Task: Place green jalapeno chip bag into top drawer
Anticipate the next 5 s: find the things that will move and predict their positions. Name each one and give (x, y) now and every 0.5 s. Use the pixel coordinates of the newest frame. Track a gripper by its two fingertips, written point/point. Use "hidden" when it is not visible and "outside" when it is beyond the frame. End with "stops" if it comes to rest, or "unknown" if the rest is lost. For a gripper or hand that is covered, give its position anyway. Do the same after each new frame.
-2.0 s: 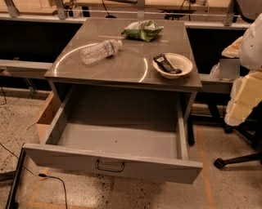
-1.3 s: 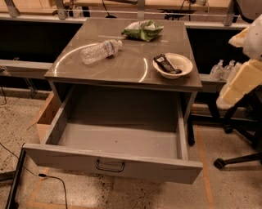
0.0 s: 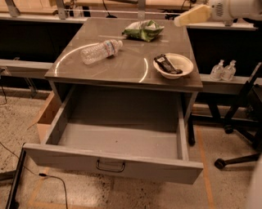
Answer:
robot gripper with yellow fingers: (176, 22)/(182, 18) (158, 24)/(163, 19) (150, 30)/(155, 23) (147, 31)/(152, 23) (142, 34)/(147, 24) (136, 36)/(141, 25) (130, 38)/(136, 27) (128, 37)/(134, 26) (131, 34)/(135, 26) (132, 32)/(135, 27) (132, 32)/(134, 28)

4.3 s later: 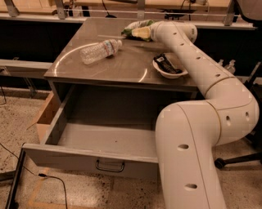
green jalapeno chip bag: (142, 31) (139, 30) (136, 30) (133, 29) (132, 30) (134, 29) (142, 26) (146, 27) (145, 30) (142, 34) (137, 42)
robot gripper with yellow fingers: (132, 33)/(136, 27) (132, 32)/(135, 28) (133, 32)/(134, 28) (133, 31)/(134, 28) (134, 30)/(135, 27) (138, 28)/(138, 25) (147, 24)/(147, 21) (152, 25)/(151, 22) (150, 28)/(150, 25) (150, 31)/(150, 28) (147, 38)/(146, 34)

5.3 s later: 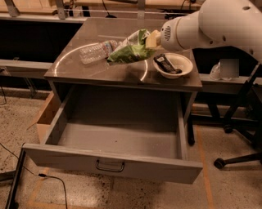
green jalapeno chip bag: (133, 49) (130, 51) (125, 65) (119, 85) (113, 105) (113, 121) (116, 124) (115, 123) (113, 120) (114, 121) (125, 130)
robot gripper with yellow fingers: (143, 44)/(143, 40) (141, 47)/(141, 43) (136, 61)/(136, 57) (129, 81)/(130, 77) (123, 101)/(124, 97) (123, 119)/(124, 115) (125, 122)/(126, 119) (124, 121)/(125, 118) (122, 118)/(123, 115) (119, 115)/(121, 110) (119, 107)/(122, 102)

